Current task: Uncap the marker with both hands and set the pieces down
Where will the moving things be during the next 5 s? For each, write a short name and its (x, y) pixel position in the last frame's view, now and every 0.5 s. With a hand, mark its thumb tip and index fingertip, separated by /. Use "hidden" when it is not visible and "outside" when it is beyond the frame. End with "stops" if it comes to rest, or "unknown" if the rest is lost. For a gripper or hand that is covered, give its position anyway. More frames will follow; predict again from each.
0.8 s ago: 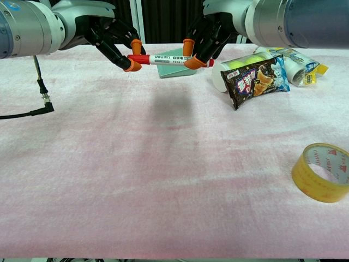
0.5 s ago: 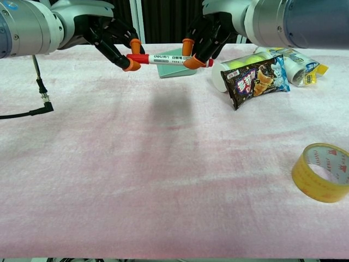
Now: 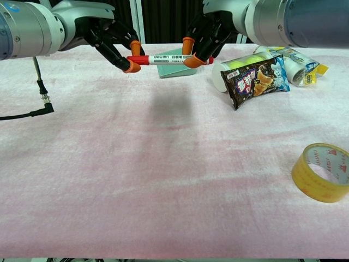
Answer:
white marker body: (176, 60) (177, 60) (180, 59) (188, 58) (209, 56) (240, 58) (248, 74) (256, 77) (252, 99) (247, 118) (250, 125)
red marker cap: (138, 60) (139, 61) (142, 61) (140, 59) (123, 57) (102, 64) (101, 118) (104, 117) stops
left robot hand: (140, 68)/(136, 57) (141, 68)/(138, 57) (143, 69)/(140, 57) (142, 67)/(138, 56) (125, 65)/(121, 54) (104, 72)/(100, 61) (93, 111)/(104, 92) (93, 77)/(107, 49) (49, 37)/(61, 0) (40, 44)/(57, 1) (39, 45)/(57, 1)
right robot hand: (184, 62)/(186, 54) (186, 63)/(187, 54) (189, 62)/(190, 54) (198, 61)/(199, 53) (220, 59)/(221, 51) (251, 62)/(251, 55) (258, 77)/(258, 70) (264, 80)/(265, 73) (262, 103)/(262, 96) (257, 122)/(257, 115) (265, 130)/(258, 114)

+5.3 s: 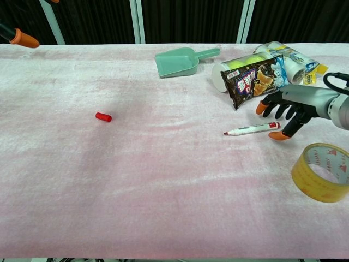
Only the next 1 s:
left robot hand: (39, 45)/(57, 2) (9, 41)/(25, 0) outside
right robot hand: (269, 135)/(258, 113) (287, 79)/(276, 43) outside

